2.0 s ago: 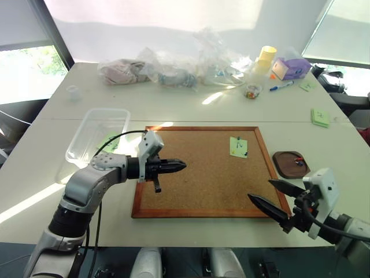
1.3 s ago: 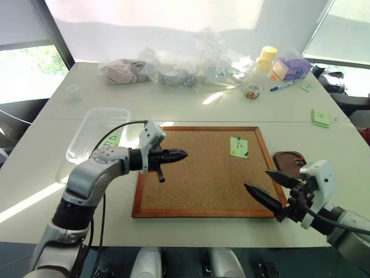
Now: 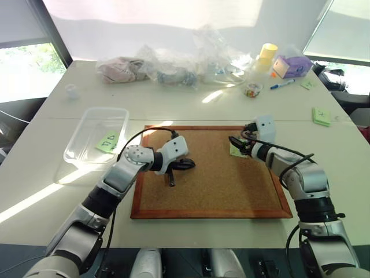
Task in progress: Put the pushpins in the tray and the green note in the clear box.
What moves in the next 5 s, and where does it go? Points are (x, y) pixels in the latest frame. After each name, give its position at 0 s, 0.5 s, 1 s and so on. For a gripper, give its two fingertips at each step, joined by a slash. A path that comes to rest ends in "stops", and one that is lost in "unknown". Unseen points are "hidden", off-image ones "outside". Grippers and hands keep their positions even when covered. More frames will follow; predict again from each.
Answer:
dark green pushpin: (238, 137) (239, 137) hidden hidden hidden (295, 167) (296, 168) hidden (297, 168) (297, 168) hidden
right gripper: (229, 137)/(246, 128) (236, 135)/(241, 132) (250, 123)/(253, 122) (289, 147)/(291, 146) (283, 156)/(286, 155) (281, 157)/(298, 155) (281, 154)/(304, 153) (251, 150)/(276, 149) (242, 155)/(261, 154) (249, 155)/(251, 154) (260, 144)/(262, 143)

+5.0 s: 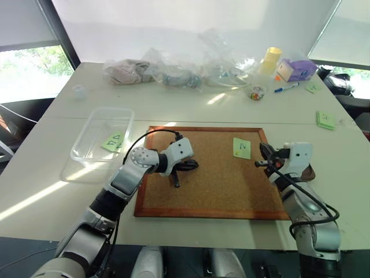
green paper note: (242, 148) (241, 148) (241, 148) (241, 148) (241, 148) (242, 149) (242, 149) (247, 139) (253, 129) (254, 123) (251, 122)
left gripper: (199, 166)/(198, 164) (198, 166)/(197, 164) (198, 166)/(197, 164) (198, 166)/(197, 164) (199, 166)/(198, 164) (199, 166)/(198, 164) (199, 166)/(198, 164) (204, 146)/(200, 142) (209, 126)/(202, 121) (234, 114)/(235, 109) (250, 112)/(254, 109)
right gripper: (260, 144)/(262, 143) (292, 159)/(294, 158) (292, 161)/(305, 161) (297, 148)/(321, 156) (247, 147)/(272, 146) (228, 152)/(244, 149) (234, 150)/(236, 149) (239, 141)/(241, 140) (244, 133)/(246, 131) (242, 127)/(245, 126) (238, 127)/(241, 125)

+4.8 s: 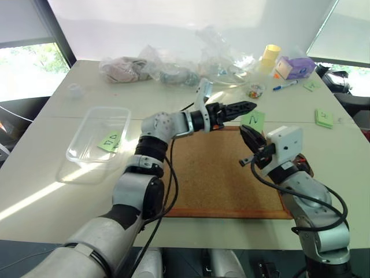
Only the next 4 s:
green paper note: (252, 122) (249, 122) (235, 129) (232, 136) (230, 139) (227, 130) (162, 116) (101, 121) (107, 147)
left gripper: (250, 109)/(257, 105) (249, 117)/(251, 115) (239, 122)/(239, 120) (235, 128)/(236, 126) (232, 131)/(233, 129) (229, 122)/(230, 120) (165, 108)/(166, 107) (106, 109)/(108, 107) (116, 119)/(119, 115)
right gripper: (239, 126)/(243, 125) (236, 128)/(239, 126) (244, 119)/(247, 117) (286, 147)/(288, 146) (290, 160)/(302, 158) (289, 146)/(312, 150) (245, 146)/(266, 141) (193, 158)/(210, 140) (191, 162)/(208, 145)

